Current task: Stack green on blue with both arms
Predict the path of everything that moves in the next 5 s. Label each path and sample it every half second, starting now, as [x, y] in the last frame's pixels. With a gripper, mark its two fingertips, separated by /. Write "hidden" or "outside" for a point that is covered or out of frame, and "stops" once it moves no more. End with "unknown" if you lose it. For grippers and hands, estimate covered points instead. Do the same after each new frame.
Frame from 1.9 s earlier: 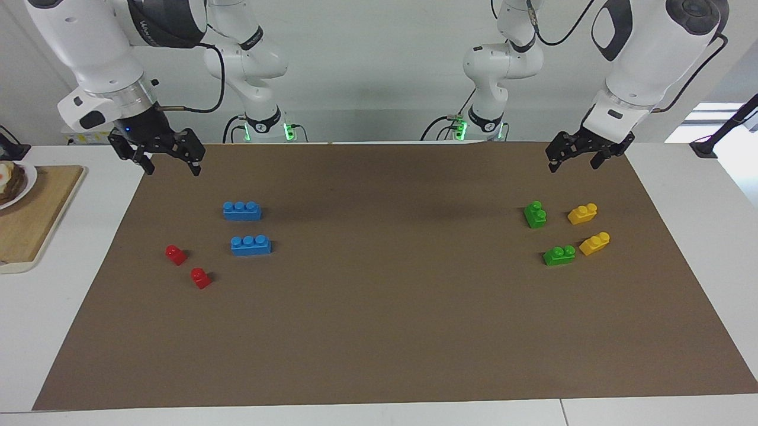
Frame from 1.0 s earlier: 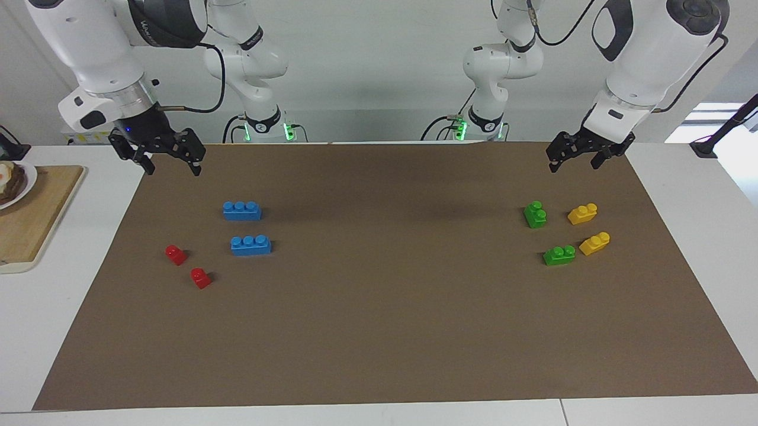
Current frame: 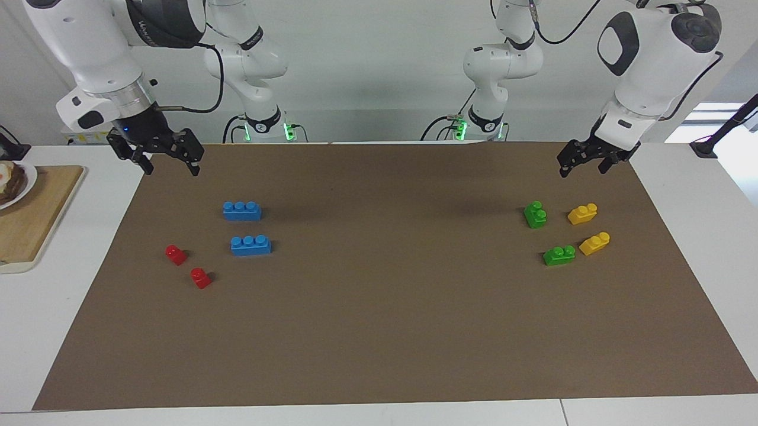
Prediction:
green brick: [535, 214] [535, 214] [535, 214] [535, 214] [535, 214] [535, 214] [535, 214] [546, 211] [550, 208] [542, 207] [534, 207]
robot's left gripper: [566, 174]/[601, 170] [546, 187]/[580, 184] [531, 200]/[561, 197] [524, 204]/[553, 201] [519, 210]/[548, 207] [524, 216]/[550, 212] [528, 217]/[543, 215] [536, 215]/[547, 214] [547, 208]/[558, 206] [535, 210]/[545, 205] [529, 210]/[537, 204]
robot's right gripper: [151, 171]/[195, 173] [149, 173]/[192, 176] [162, 167]/[188, 186] [188, 171]/[188, 200] [211, 213]/[206, 245] [230, 223]/[227, 254] [235, 226]/[232, 256] [240, 222]/[238, 251] [239, 227]/[236, 256] [240, 231]/[237, 259] [241, 236]/[239, 257]

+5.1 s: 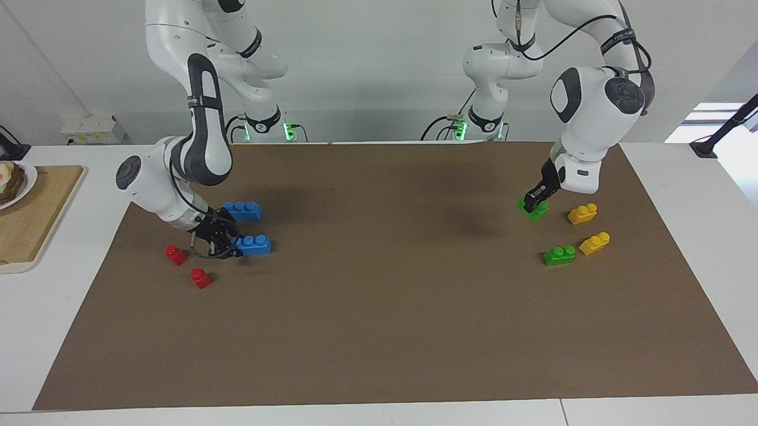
long blue brick: [251, 245] [251, 246] [280, 247] [343, 242] [375, 243] [388, 241] stops
green brick: [533, 207] [528, 206] [526, 206] [521, 205] [515, 207] [494, 210] [461, 212] [428, 216] [415, 223] [404, 224] [402, 225]
robot's left gripper: [529, 210]/[537, 204] [524, 210]/[530, 204] [523, 210]/[530, 204] [519, 211]/[525, 203] [513, 212]/[517, 203] [498, 217]/[498, 207] [461, 218]/[457, 208] [424, 222]/[420, 212] [410, 228]/[408, 218] [405, 231]/[402, 221] [403, 233]/[401, 223]
robot's right gripper: [241, 239]/[240, 256] [236, 245]/[235, 255] [265, 249]/[264, 259] [342, 237]/[341, 248] [369, 238]/[368, 248] [381, 238]/[380, 247] stops

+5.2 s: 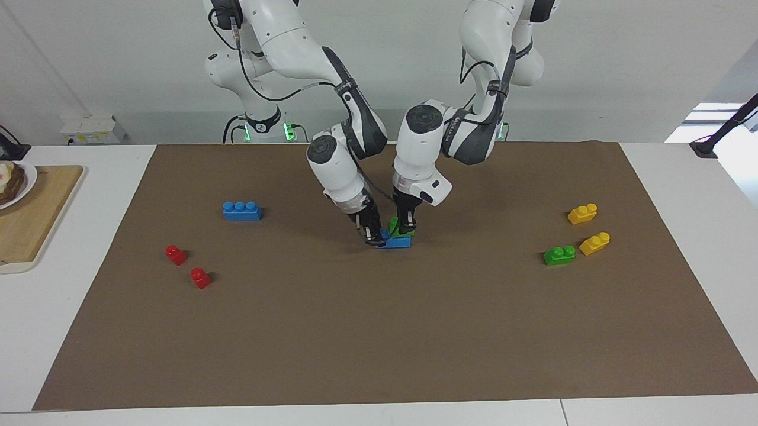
robot's left gripper: [402, 234]/[400, 224] [402, 234]/[399, 224] [401, 234]/[400, 224] [401, 234]/[399, 224] [399, 237]/[397, 228] [401, 235]/[399, 225] [399, 237]/[399, 227] [412, 247]/[409, 227] [452, 245]/[445, 216] [476, 226]/[479, 197] [515, 208]/[527, 182]
robot's right gripper: [382, 236]/[383, 245] [382, 236]/[383, 246] [382, 236]/[383, 246] [382, 236]/[383, 246] [382, 237]/[382, 246] [382, 236]/[382, 246] [382, 236]/[382, 246] [379, 235]/[379, 248] [366, 233]/[363, 259] [345, 227]/[341, 255] [289, 234]/[297, 257]

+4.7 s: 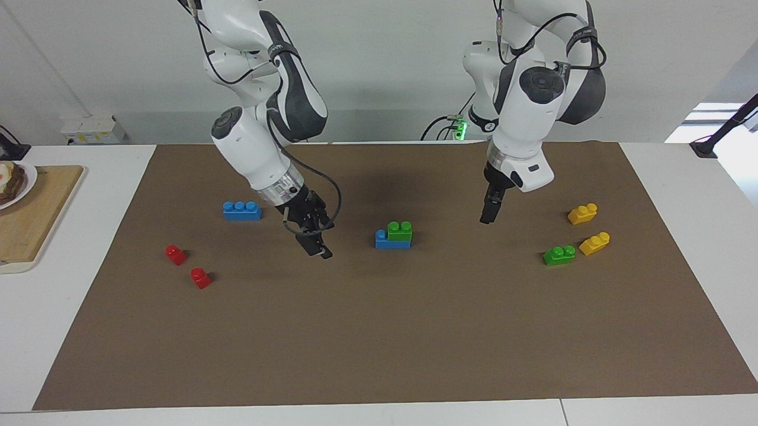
robot's left gripper: [486, 222]/[492, 194] [523, 202]/[540, 179] [542, 197]/[567, 180] [553, 192]/[582, 179] [550, 191]/[580, 179] [550, 191]/[581, 180] [550, 187]/[582, 177] [554, 171]/[587, 161] [561, 167]/[594, 157] [560, 173]/[592, 164] [555, 172]/[587, 163]
robot's right gripper: [331, 229]/[329, 256] [264, 234]/[279, 254] [200, 208]/[233, 216] [178, 187]/[217, 190] [175, 182]/[215, 184] [168, 179]/[208, 182] stops

